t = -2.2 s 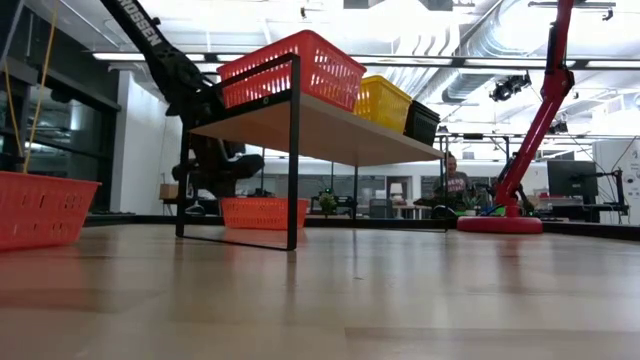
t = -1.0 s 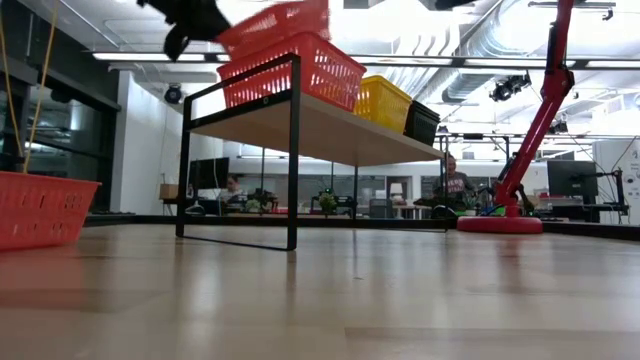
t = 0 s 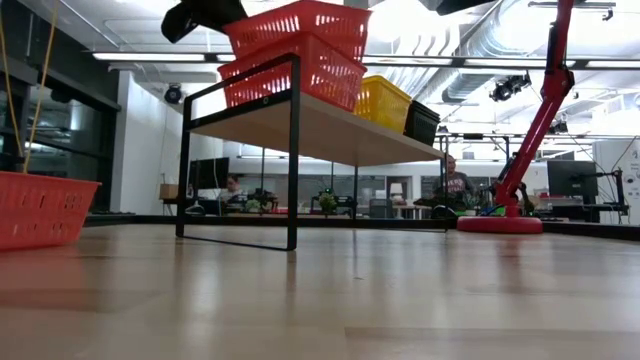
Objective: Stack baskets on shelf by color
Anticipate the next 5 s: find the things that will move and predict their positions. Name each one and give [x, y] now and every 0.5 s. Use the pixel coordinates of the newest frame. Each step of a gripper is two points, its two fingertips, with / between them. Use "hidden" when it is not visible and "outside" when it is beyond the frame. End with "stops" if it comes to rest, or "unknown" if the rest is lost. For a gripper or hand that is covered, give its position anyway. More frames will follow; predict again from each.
red plastic basket: [297, 42] [296, 52] [296, 63] stops
red plastic basket: [30, 210] [30, 210] [30, 210] [30, 210] [30, 210] [30, 210] [34, 200] [38, 188] [47, 129] hidden [275, 18]
robot's left gripper: [255, 43]/[255, 43] [251, 46]/[253, 44] [240, 37]/[248, 26] [206, 45]/[207, 37] [87, 109]/[63, 109] [84, 164]/[52, 172] [84, 192]/[47, 204] [67, 205]/[51, 209] [83, 116]/[83, 116] outside outside

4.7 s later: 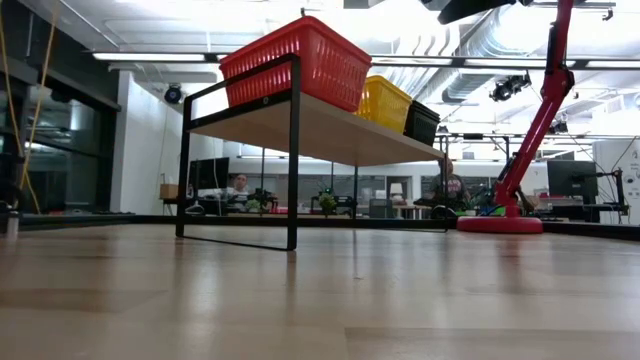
red plastic basket: hidden [275, 18] [286, 15] [293, 51] [294, 52] [294, 53] [294, 53] [295, 53] [298, 55] stops
robot's left gripper: outside [236, 13]/[237, 13] [248, 10]/[248, 10] [246, 12]/[249, 9] [242, 6]/[247, 2] [234, 6]/[234, 6] outside [275, 14]/[275, 14] [267, 52]/[267, 52] outside outside

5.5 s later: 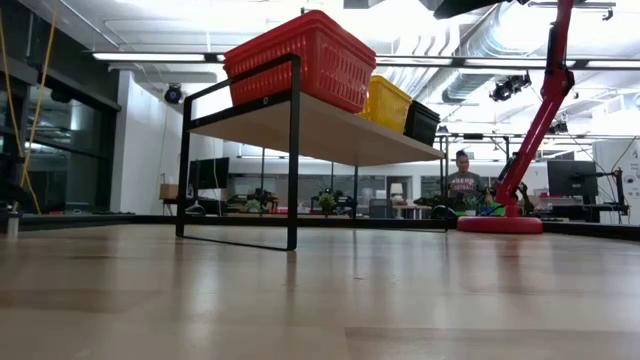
yellow plastic basket: hidden hidden [3, 181] [5, 181] [6, 181] [6, 181] [6, 181] hidden hidden hidden [334, 15]
robot's left gripper: outside outside outside [1, 123]/[1, 123] outside outside outside outside outside outside [322, 41]/[322, 41]

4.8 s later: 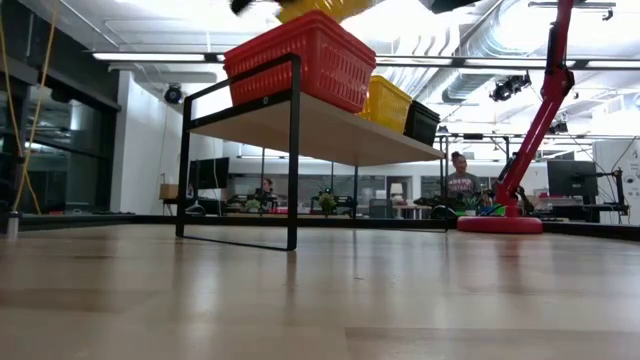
yellow plastic basket: [326, 3] [345, 33] [362, 61] [367, 79] [369, 87] [372, 94] stops
robot's left gripper: [299, 5]/[299, 5] [325, 63]/[325, 63] [320, 68]/[320, 68] [319, 70]/[321, 68] [310, 52]/[319, 42] outside outside outside [155, 15]/[155, 15] [147, 36]/[147, 36] [142, 36]/[142, 36]
robot's right gripper: outside/[434, 9] outside/[435, 8] outside/[435, 8] outside/[435, 8] outside/[434, 7] outside/[436, 8] outside/[432, 3] outside/[427, 6] outside outside [465, 40]/[465, 40]

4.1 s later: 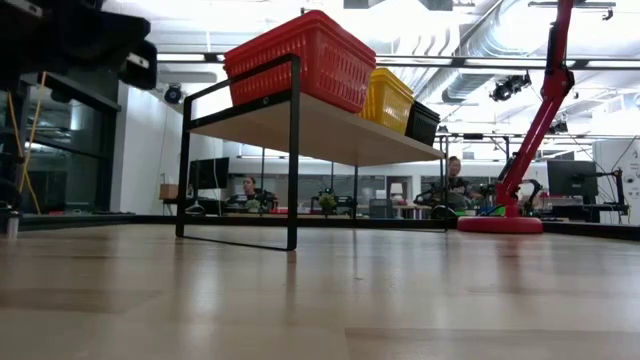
robot's left gripper: [151, 26]/[151, 26] [143, 36]/[143, 36] [140, 36]/[140, 36] [139, 50]/[139, 50] [140, 50]/[139, 50] [140, 50]/[139, 50] [139, 55]/[139, 54] [142, 115]/[141, 115] [147, 116]/[147, 116] [146, 81]/[145, 80] [141, 52]/[141, 52]
robot's right gripper: outside outside [456, 27]/[456, 27] [454, 55]/[454, 55] [489, 59]/[489, 59] [502, 90]/[502, 90] [502, 92]/[502, 92] [502, 92]/[502, 92] [497, 86]/[497, 86] [493, 92]/[493, 92] [492, 95]/[492, 95]

